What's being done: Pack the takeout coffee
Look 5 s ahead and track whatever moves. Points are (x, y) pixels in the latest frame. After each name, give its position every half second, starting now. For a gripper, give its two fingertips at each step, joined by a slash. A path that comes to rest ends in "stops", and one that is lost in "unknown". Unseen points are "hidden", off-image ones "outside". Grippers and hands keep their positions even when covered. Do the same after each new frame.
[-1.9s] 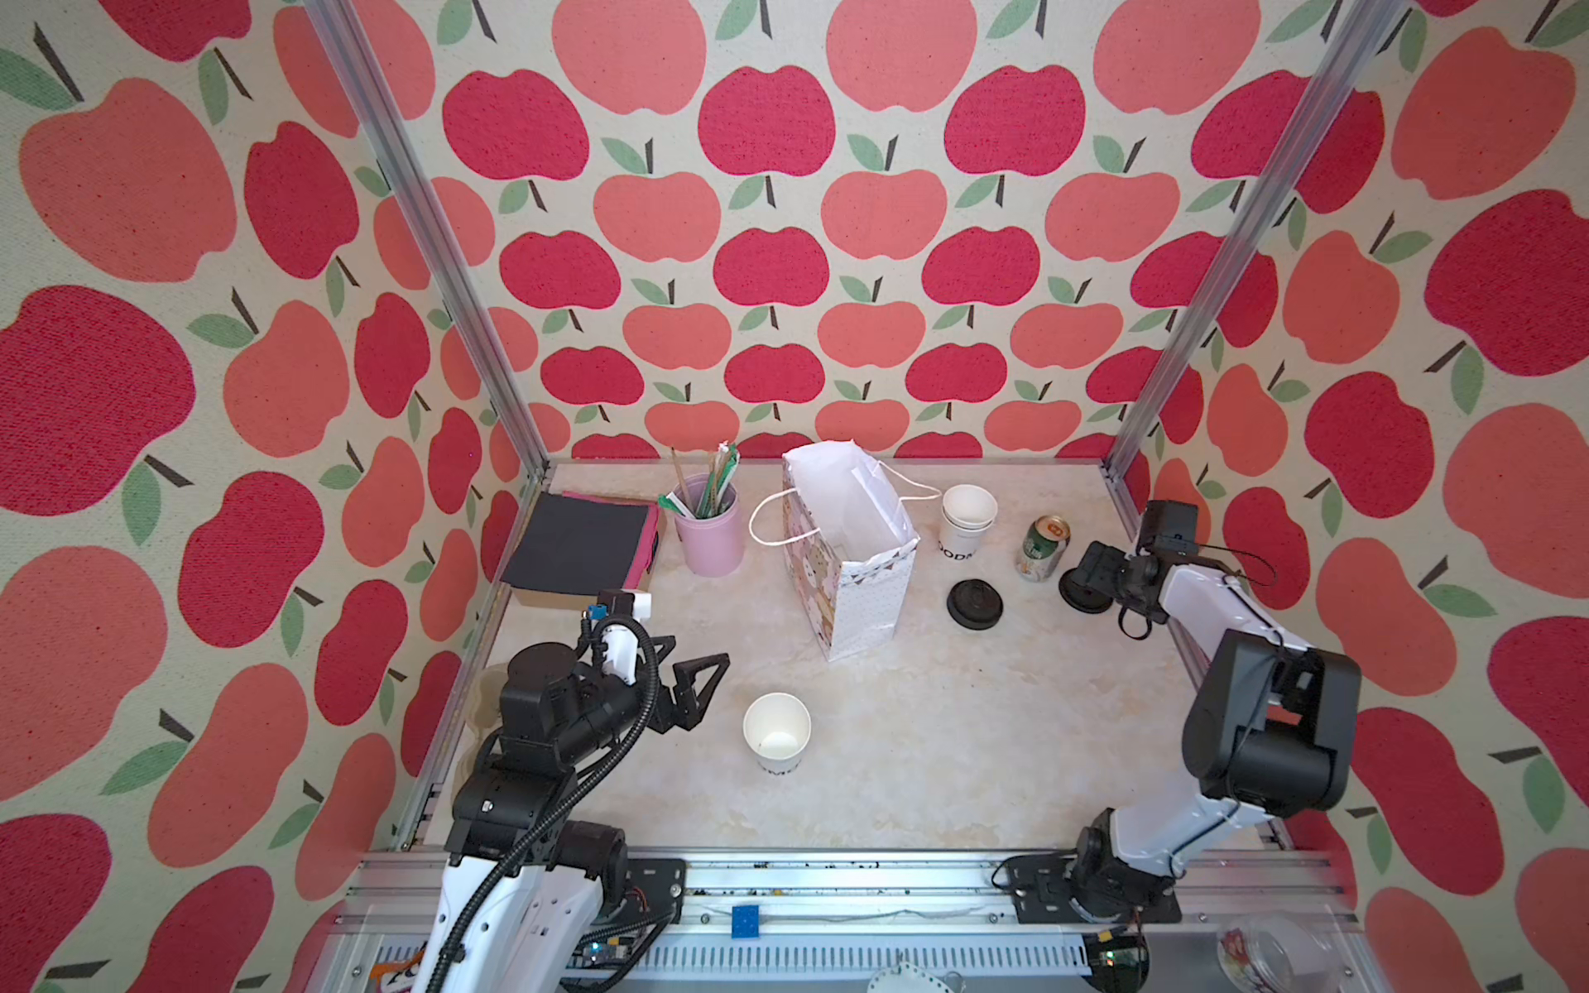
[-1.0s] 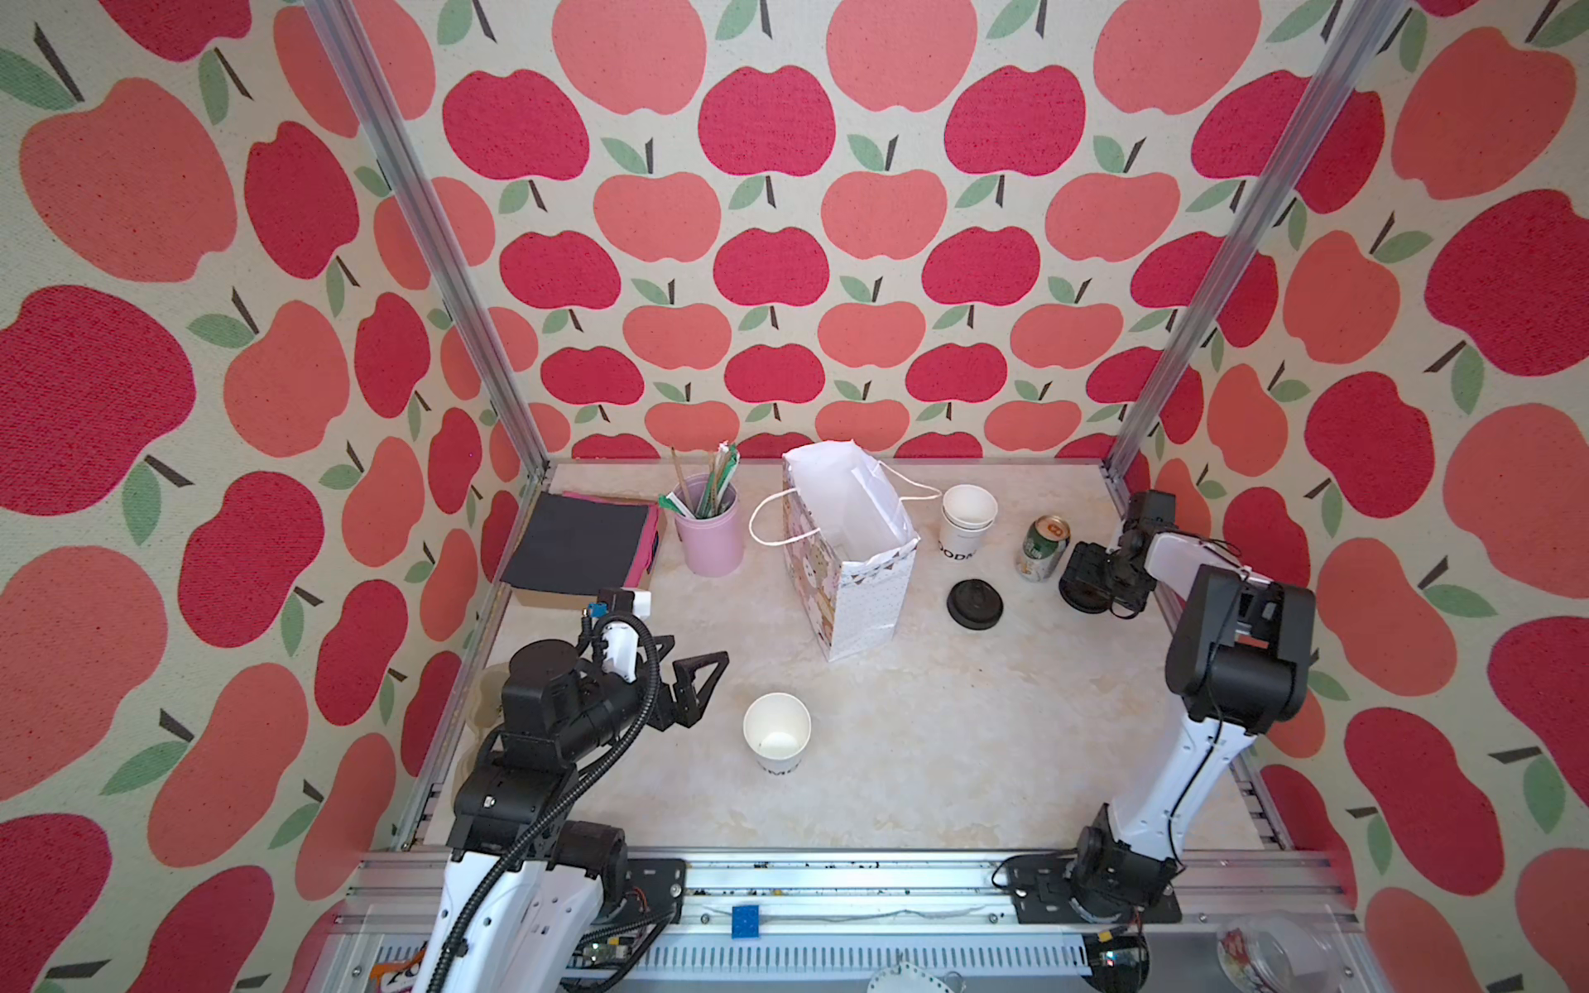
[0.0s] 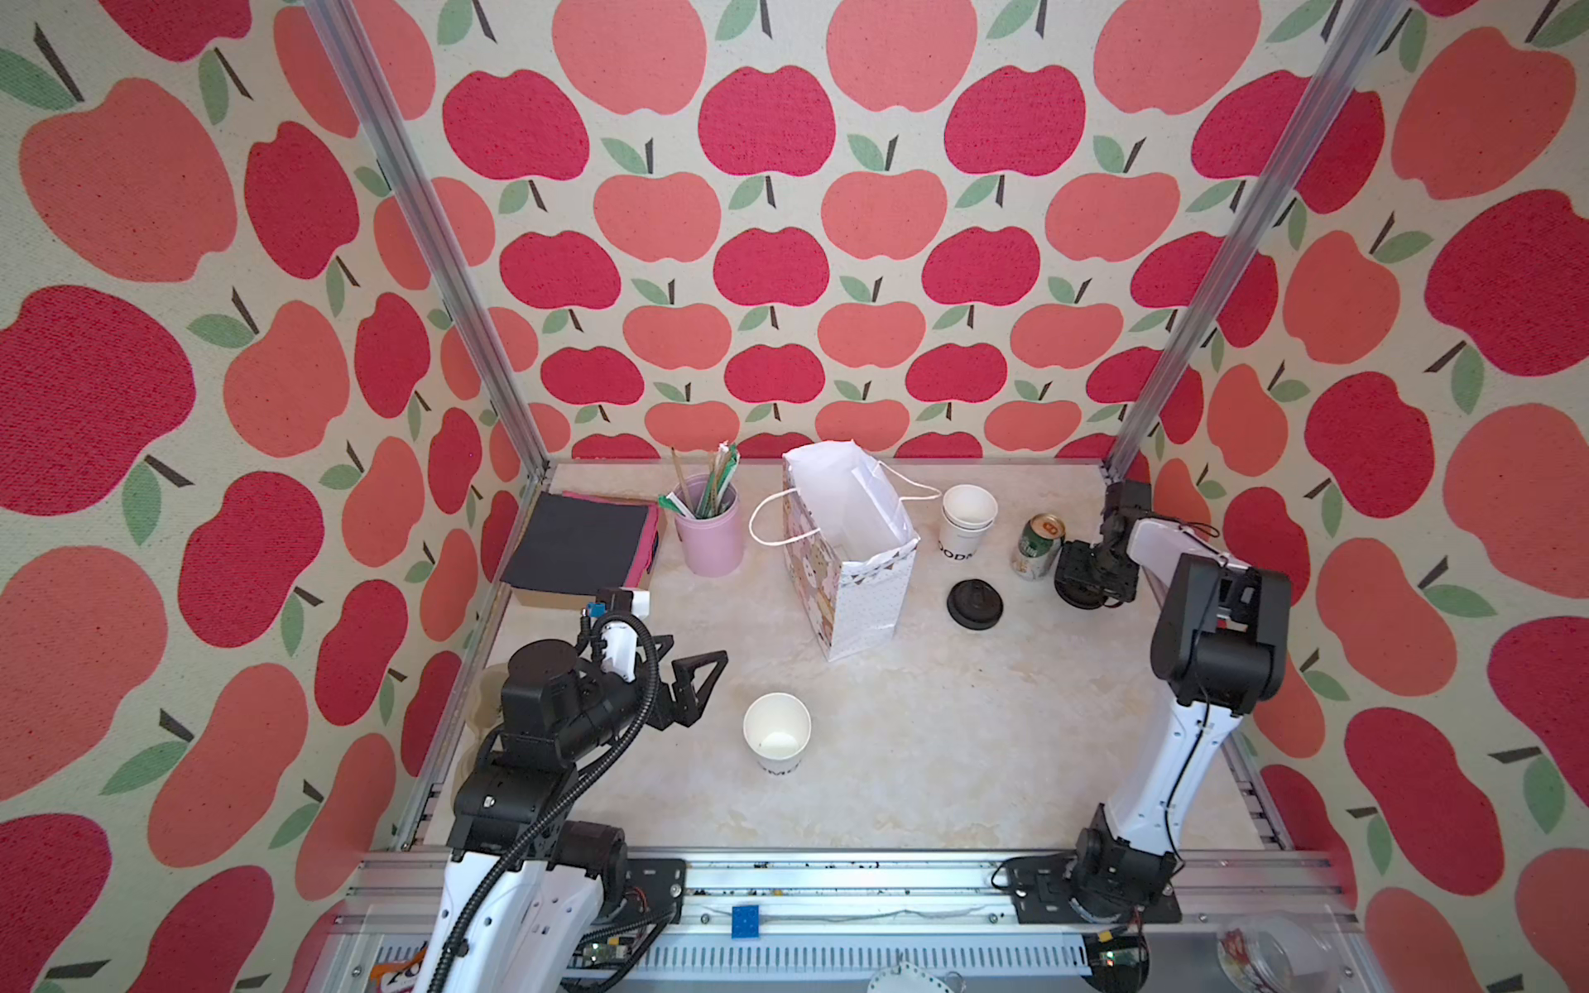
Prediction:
black plastic cup lid: (1083, 588) (1083, 588) (1097, 583) (1017, 588) (929, 606) (836, 661) (799, 698) (782, 715) (773, 725) stops
right gripper: (1068, 559)/(1073, 591) (1070, 561)/(1075, 593) (1090, 559)/(1088, 593) (1017, 568)/(1017, 606) (933, 592)/(939, 631) (837, 649)/(853, 689) (796, 686)/(814, 725) (776, 701)/(797, 741) (764, 710)/(787, 751) stops

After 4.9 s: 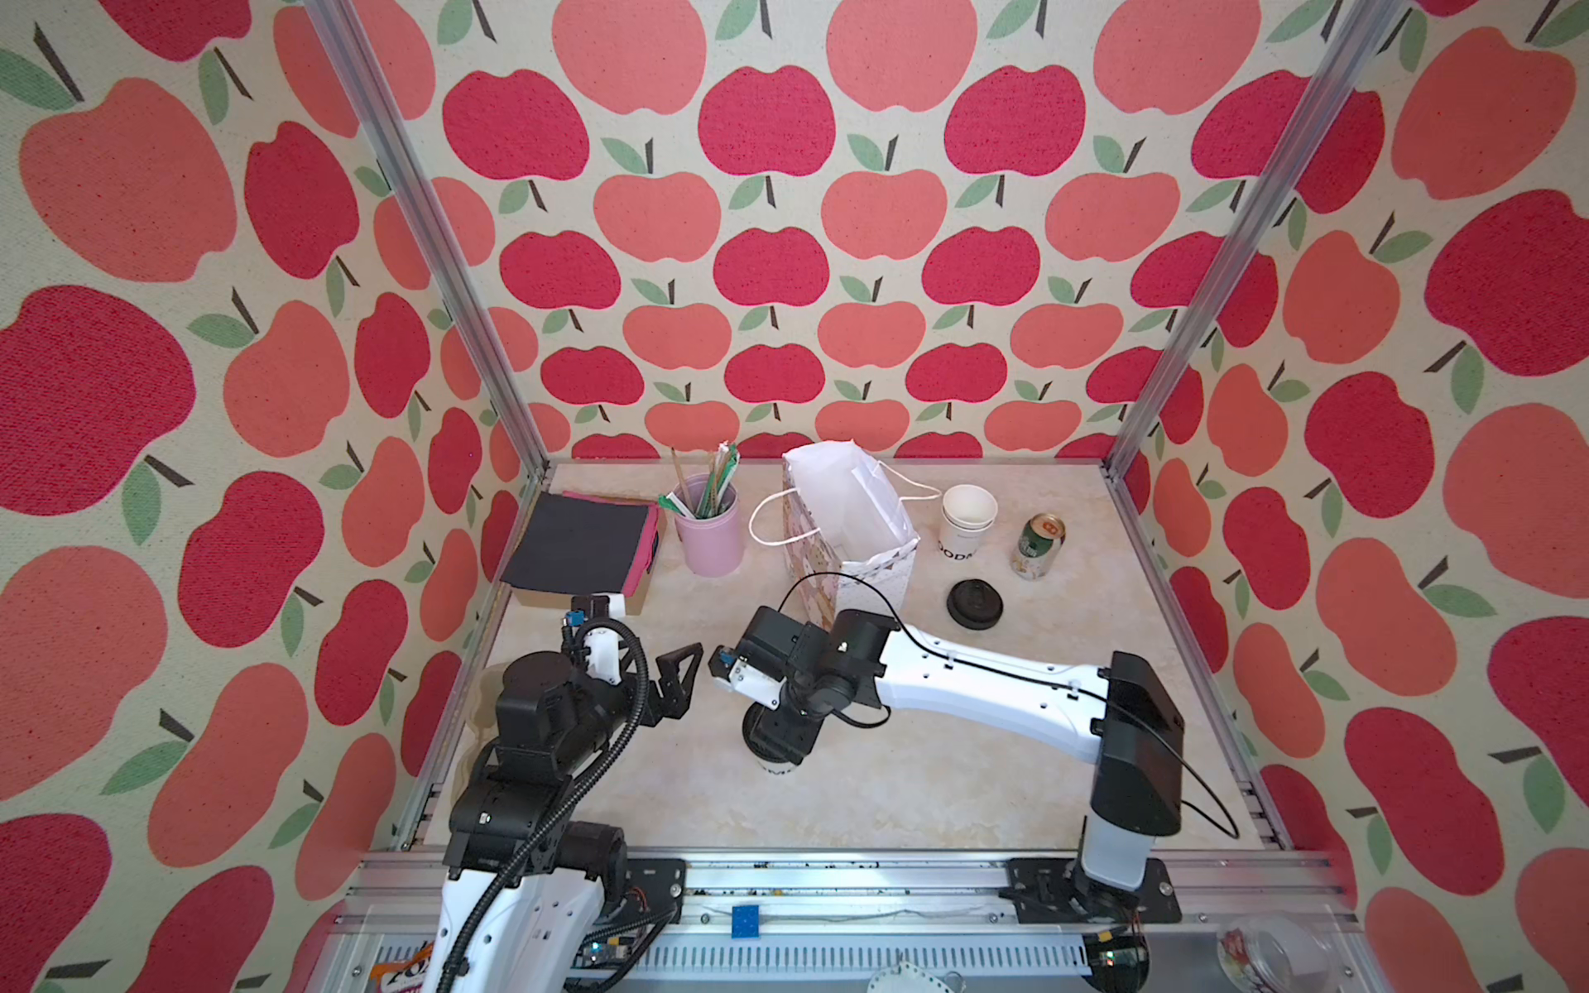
left gripper: (648, 640)/(703, 645) (648, 640)/(703, 645) (648, 640)/(703, 645) (648, 640)/(703, 645) (652, 643)/(704, 648) (662, 650)/(707, 655) (679, 662)/(714, 668) (710, 690)/(735, 703) (723, 693)/(746, 710) stops

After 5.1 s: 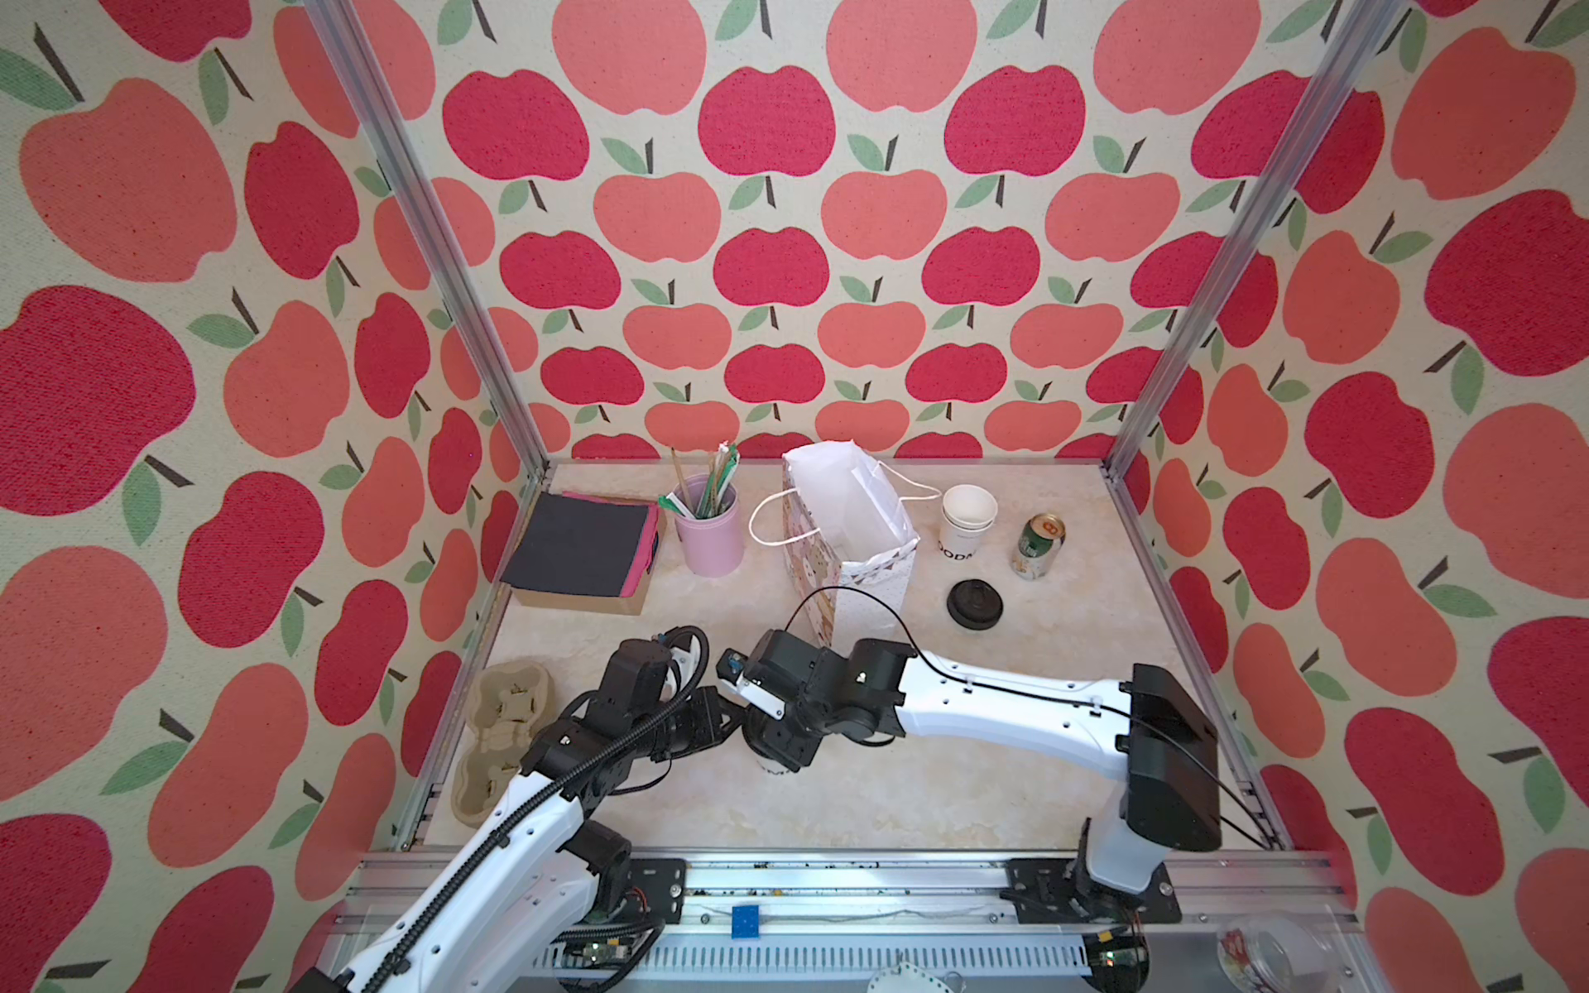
right gripper: (762, 712)/(790, 762) (760, 715)/(790, 764) (760, 717)/(791, 767) (760, 717)/(792, 767) (760, 721)/(793, 771) (760, 726)/(794, 775) (779, 725)/(814, 772) (811, 721)/(846, 763) (820, 720)/(849, 759) (814, 720)/(837, 757) (813, 719)/(835, 757)

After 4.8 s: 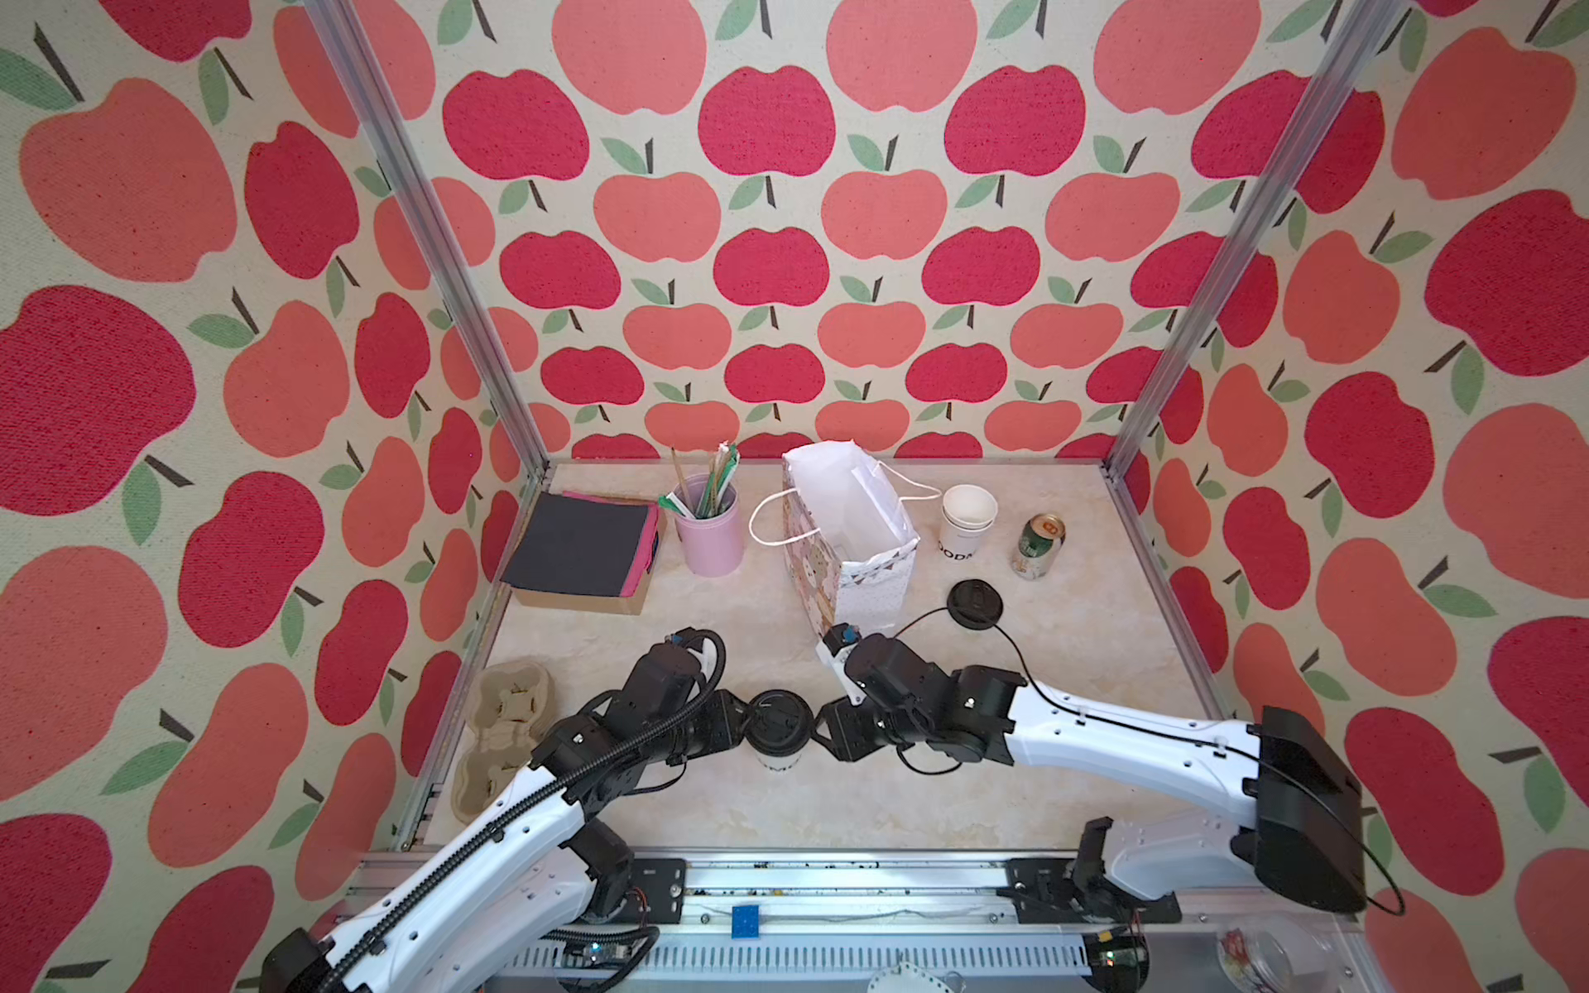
right gripper: (814, 720)/(837, 757) (811, 718)/(834, 756) (808, 716)/(830, 753) (804, 712)/(824, 750) (808, 704)/(830, 740) (809, 688)/(831, 723) (801, 685)/(818, 720) stops

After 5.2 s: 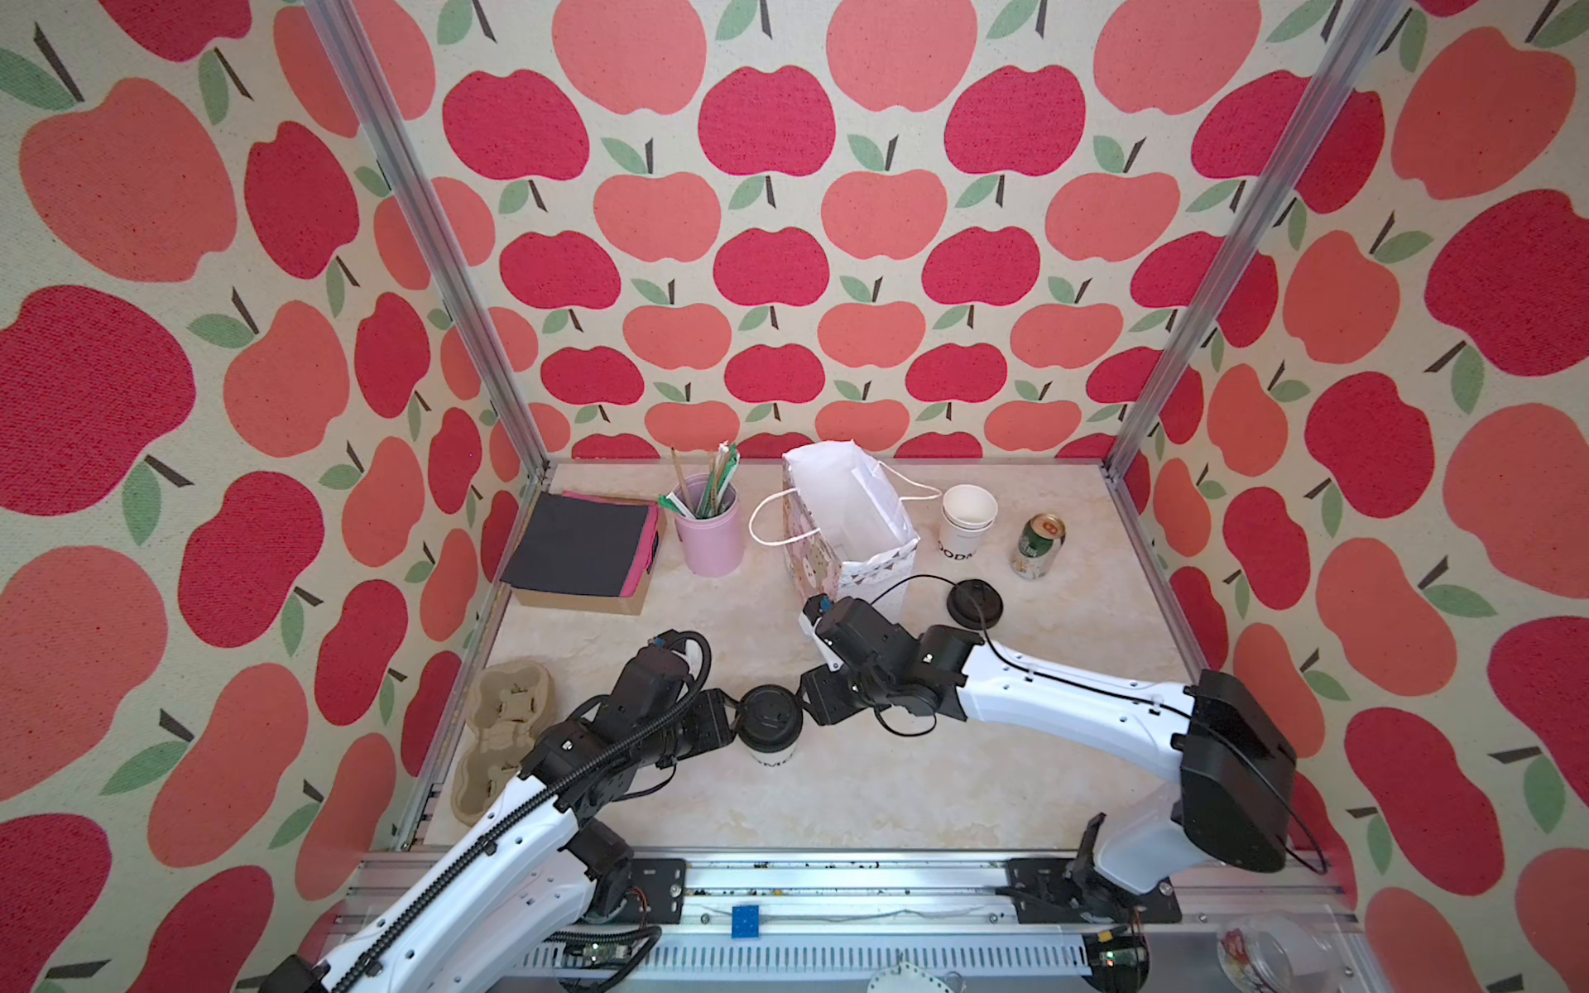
black plastic cup lid: (770, 717) (770, 717) (770, 717) (770, 717) (770, 717) (770, 717) (770, 716) (800, 706) (866, 683) (976, 658) (1010, 673)
white paper coffee cup: (772, 727) (772, 727) (772, 727) (772, 727) (772, 727) (772, 727) (772, 726) (799, 716) (864, 695) (968, 670) (1001, 685)
left gripper: (735, 700)/(740, 732) (740, 700)/(745, 732) (730, 690)/(741, 713) (709, 674)/(730, 682) (690, 665)/(713, 665) (670, 658)/(695, 653) stops
right gripper: (797, 688)/(817, 722) (792, 675)/(817, 712) (779, 684)/(810, 723) (761, 706)/(799, 749) (755, 708)/(792, 754) (752, 705)/(785, 752) (752, 703)/(785, 750) (782, 695)/(814, 744) (849, 675)/(881, 727) (963, 645)/(981, 698) (1001, 648)/(1010, 698)

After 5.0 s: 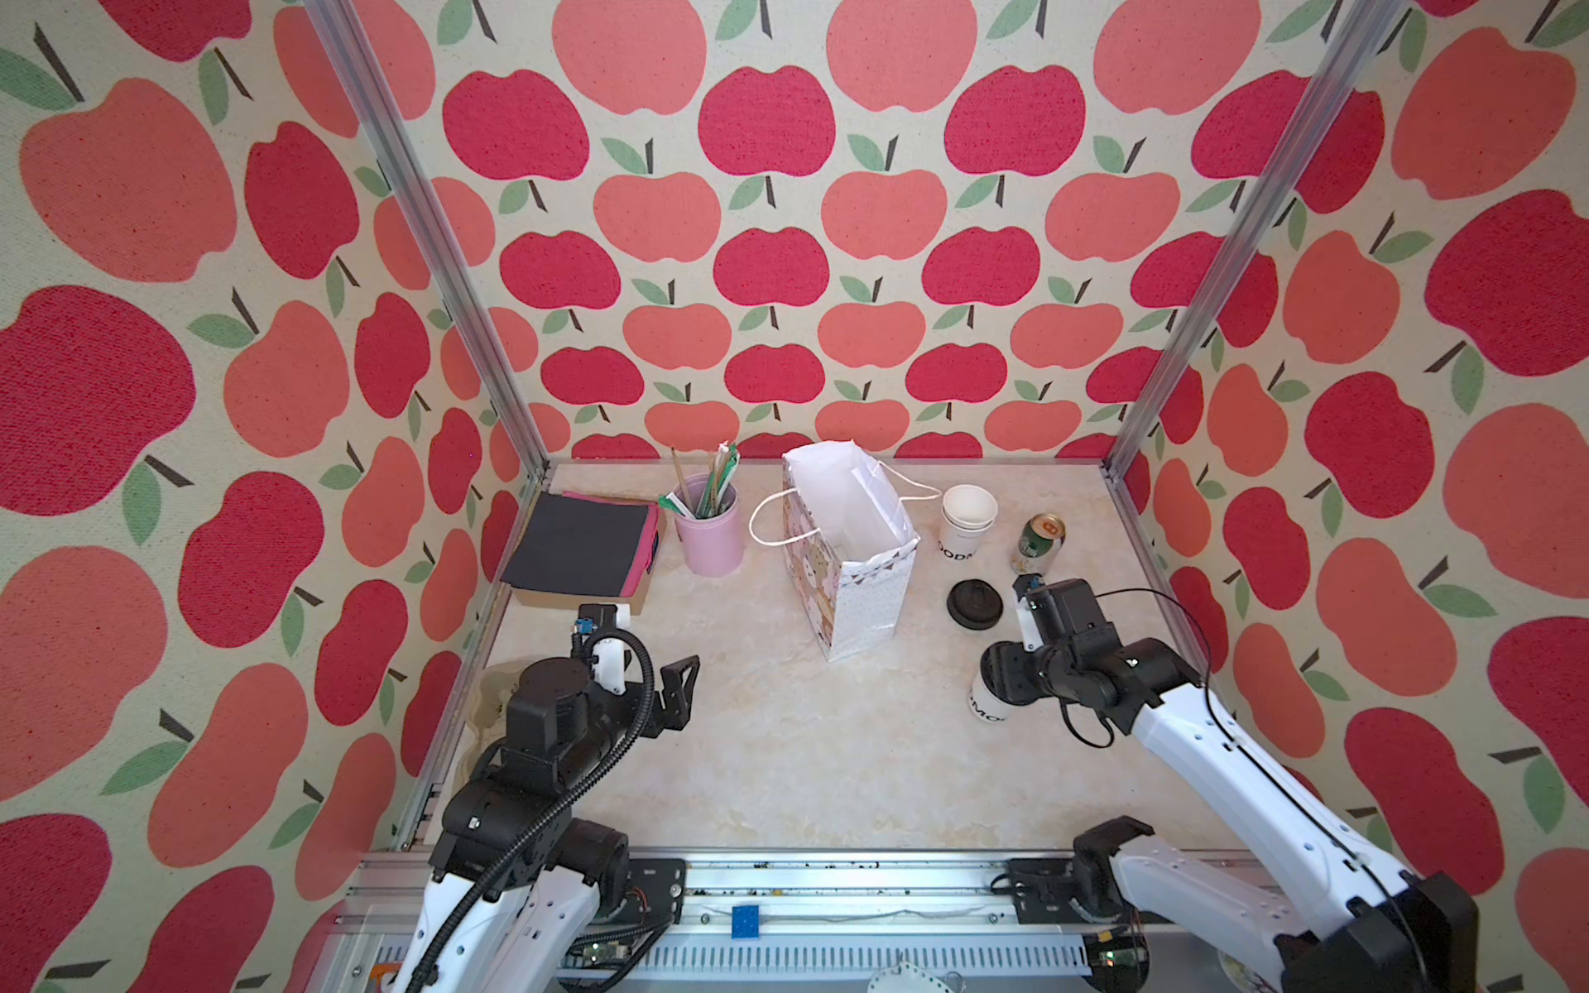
brown cardboard cup carrier: (501, 740) (501, 740) (501, 740) (501, 740) (501, 740) hidden hidden (506, 737) (520, 729) (581, 721) (656, 741)
left gripper: (675, 663)/(700, 658) (675, 663)/(700, 658) (673, 662)/(698, 657) (671, 660)/(696, 655) (668, 658)/(693, 653) (624, 630)/(649, 667) (580, 634)/(607, 659) (556, 668)/(590, 656) (557, 679)/(590, 661) (592, 670)/(623, 661) (650, 691)/(679, 682)
right gripper: (1001, 648)/(1010, 698) (1001, 644)/(1010, 693) (985, 635)/(999, 682) (965, 625)/(984, 669) (945, 615)/(969, 656) (915, 621)/(948, 665) (918, 635)/(953, 683) (927, 644)/(961, 693) stops

